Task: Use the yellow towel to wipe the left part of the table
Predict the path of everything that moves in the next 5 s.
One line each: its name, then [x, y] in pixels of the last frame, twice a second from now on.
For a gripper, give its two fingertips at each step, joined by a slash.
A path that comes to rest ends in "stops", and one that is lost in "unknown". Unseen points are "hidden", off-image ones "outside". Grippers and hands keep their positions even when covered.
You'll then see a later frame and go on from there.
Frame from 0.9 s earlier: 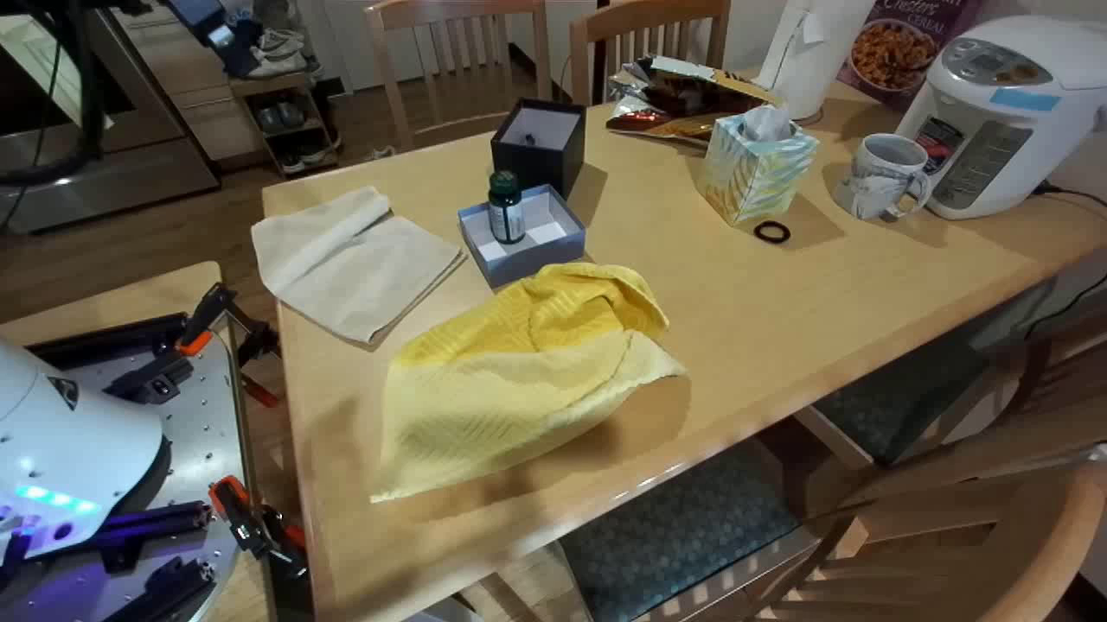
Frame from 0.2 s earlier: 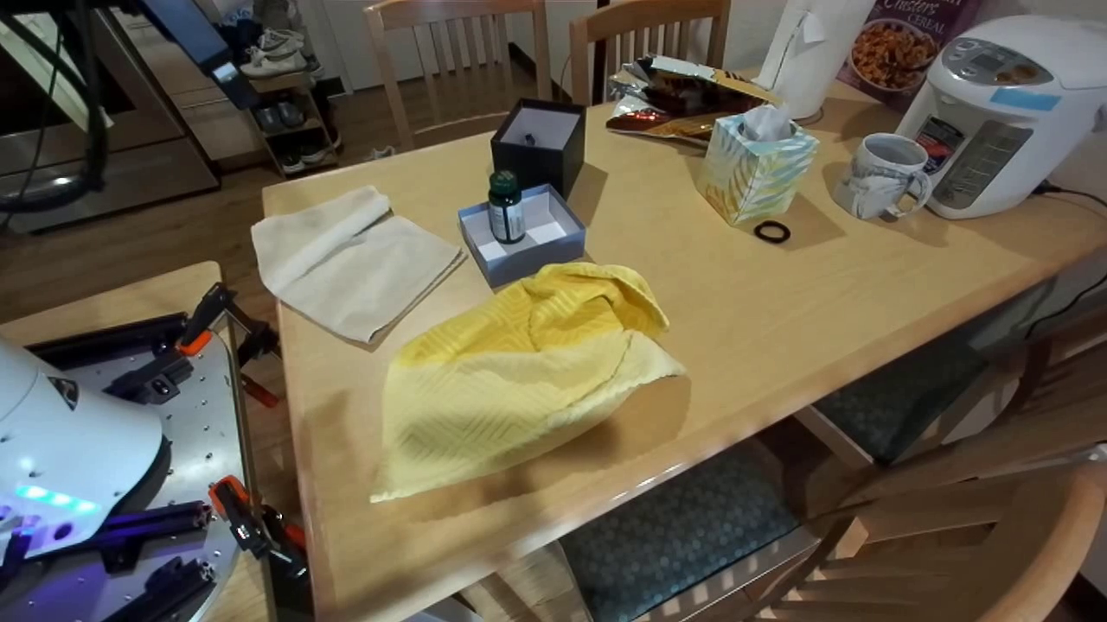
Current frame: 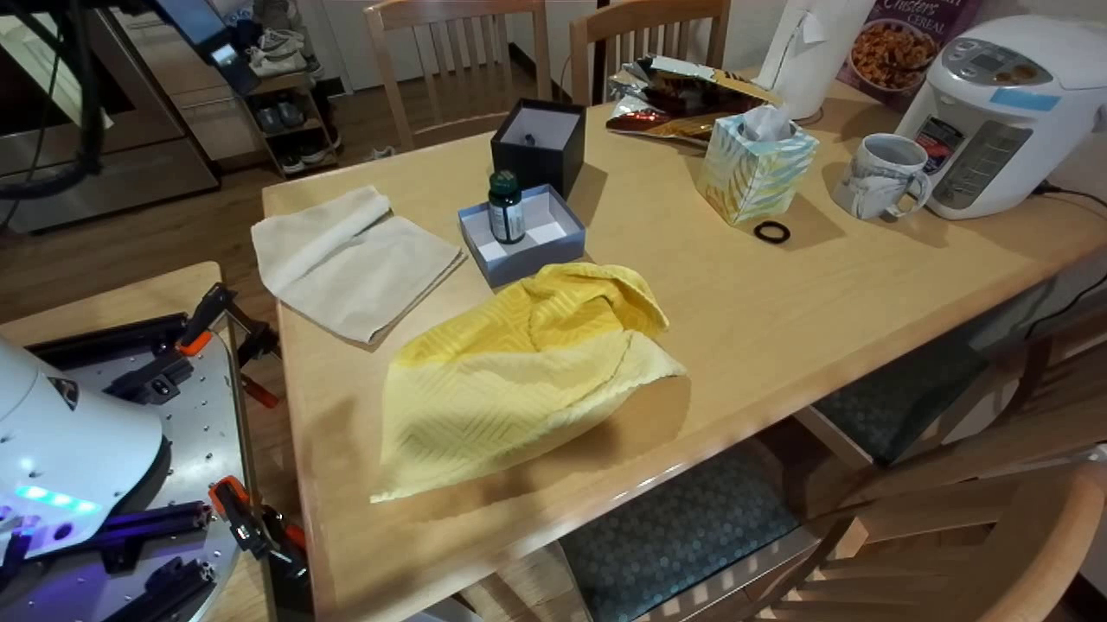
gripper: [249, 89]/[221, 62] [279, 36]/[262, 31] [387, 133]/[356, 106] [448, 192]/[408, 152] [418, 193]/[379, 147] [509, 224]/[470, 174] [518, 294]/[489, 242] [518, 290]/[488, 238] [581, 327]/[556, 278] [599, 362]/[586, 326] [603, 340]/[600, 327]

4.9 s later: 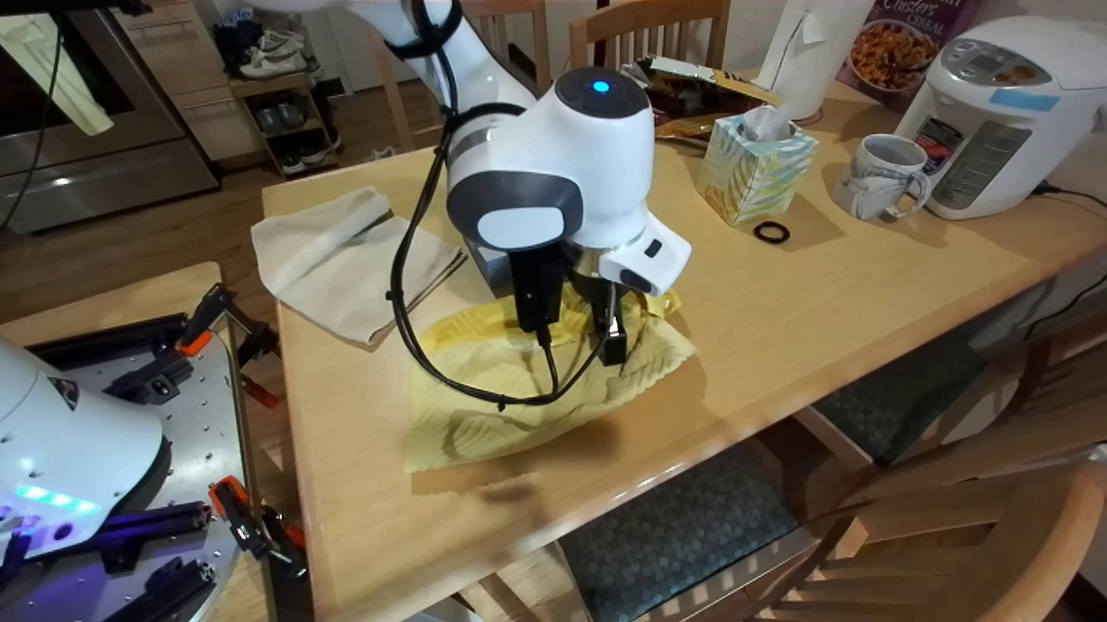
yellow towel: [538, 365] [503, 384] [469, 403] [414, 417] [406, 411] [465, 386] [578, 351] [688, 324] [702, 337] [652, 373] [617, 397]
gripper: [604, 342]/[600, 325] [586, 352]/[586, 350] [528, 367]/[528, 367] [474, 392]/[474, 392] [460, 396]/[460, 396] [527, 356]/[527, 356] [625, 325]/[624, 325] [746, 270]/[746, 270] [727, 331]/[727, 331] [687, 376]/[687, 376] [620, 400]/[620, 400]

